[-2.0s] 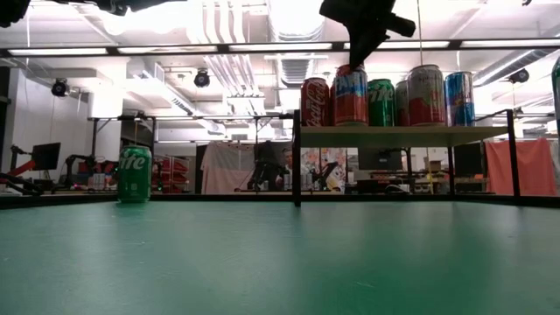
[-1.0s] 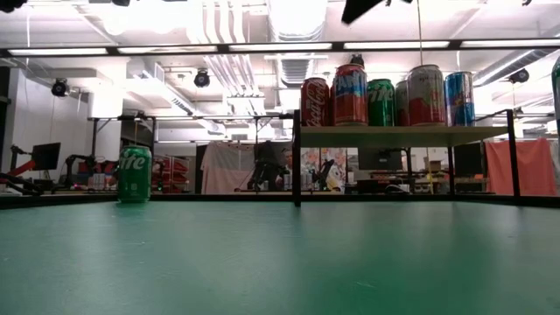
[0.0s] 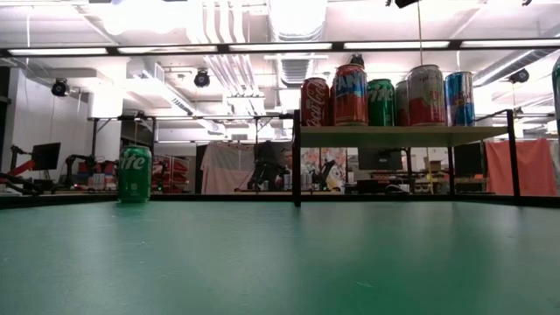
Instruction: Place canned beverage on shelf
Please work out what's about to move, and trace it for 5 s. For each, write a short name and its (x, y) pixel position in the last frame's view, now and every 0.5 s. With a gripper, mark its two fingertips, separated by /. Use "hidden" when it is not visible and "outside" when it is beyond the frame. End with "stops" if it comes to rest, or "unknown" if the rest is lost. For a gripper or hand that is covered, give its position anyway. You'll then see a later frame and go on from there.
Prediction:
robot's left gripper: outside (292, 35)/(311, 31) (309, 57)/(311, 57) (321, 71)/(321, 71) (326, 76)/(326, 76) (328, 77)/(328, 77) (327, 67)/(327, 67) (290, 11)/(290, 11) (240, 14)/(240, 14) (210, 14)/(210, 14) (208, 14)/(208, 14)
robot's right gripper: (396, 3)/(396, 3) outside outside outside outside outside outside (371, 20)/(371, 20) (335, 45)/(335, 45) (320, 39)/(320, 39) (329, 61)/(329, 61)

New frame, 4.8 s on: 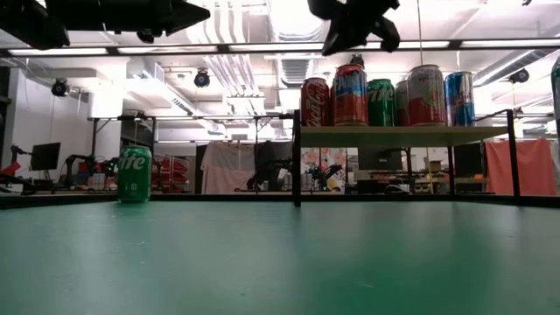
robot's left gripper: (208, 14)/(208, 14) (208, 14)/(208, 14) (208, 14)/(208, 14) (208, 14)/(208, 14) (208, 13)/(208, 13) (226, 31)/(226, 31) (239, 42)/(239, 42) (204, 107)/(204, 107) (161, 123)/(161, 123) (138, 129)/(142, 130) (124, 138)/(146, 144)
robot's right gripper: (323, 53)/(323, 53) (334, 64)/(334, 64) (339, 70)/(339, 70) (338, 69)/(338, 69) (326, 20)/(326, 20) outside outside outside stops

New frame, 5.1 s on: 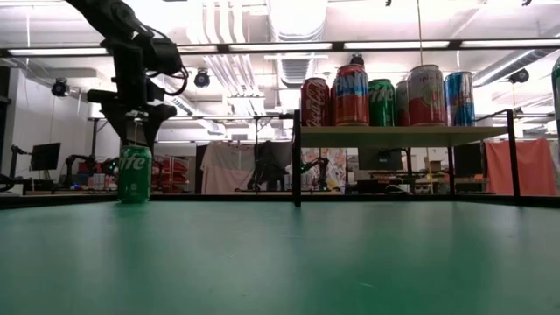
green Sprite can: (134, 174) (134, 174) (134, 174) (136, 171) (155, 158) (182, 143) (217, 110) (247, 85) (262, 74) (268, 67) (287, 55)
robot's left gripper: (123, 137)/(147, 144) (123, 140)/(148, 146) (121, 156)/(146, 165) (127, 153)/(149, 161) (143, 143)/(164, 148) (169, 130)/(191, 130) (201, 99)/(223, 89) (230, 75)/(253, 55) (241, 65)/(263, 42) (242, 63)/(264, 40) (244, 54)/(266, 29)
robot's right gripper: outside outside outside outside outside outside (330, 10)/(330, 11) (307, 41)/(309, 45) (282, 70)/(297, 73) (272, 90)/(289, 88) (288, 78)/(300, 78)

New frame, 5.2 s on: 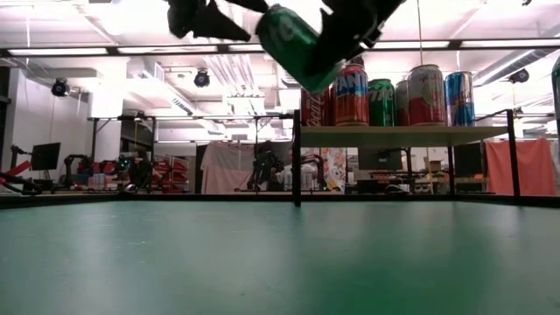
green Sprite can: (299, 48) (335, 6) (332, 1) (332, 0) (333, 0) (306, 15) (289, 28) (308, 30) (342, 29) (376, 28) (395, 43)
robot's left gripper: (247, 37)/(264, 13) (262, 6)/outside outside outside outside outside (283, 25)/(304, 20) (283, 25)/(304, 19) (283, 6)/outside outside outside
robot's right gripper: (305, 69)/(316, 70) (324, 9)/(330, 30) outside/(318, 9) outside/(318, 4) outside/(318, 5) outside/(327, 11) outside/(316, 2) outside/(292, 2) outside outside/(367, 9) (388, 20)/(388, 32)

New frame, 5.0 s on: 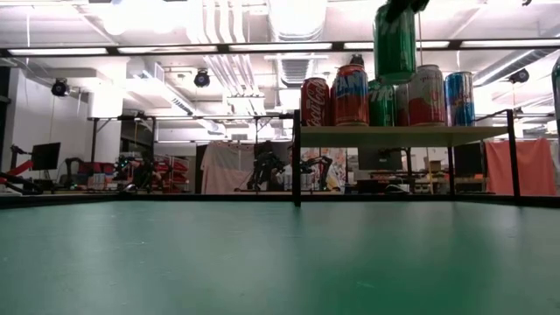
green Sprite can: (395, 43) (392, 61) (390, 79) (389, 92) stops
robot's right gripper: (388, 20)/(388, 32) (386, 47)/(387, 55) (385, 63)/(385, 68) (382, 73)/(383, 76) (382, 75)/(384, 78) (382, 76)/(383, 79) (382, 76)/(383, 79) (381, 76)/(383, 79) (379, 66)/(382, 68) (368, 28)/(372, 38) (391, 57)/(391, 57)

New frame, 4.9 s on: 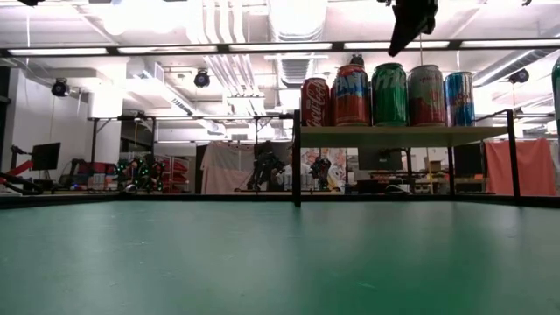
robot's right gripper: (391, 54)/(391, 55) (394, 66)/(394, 66) (395, 67)/(395, 67) (387, 40)/(387, 40) outside outside (452, 4)/(452, 4) outside outside outside outside

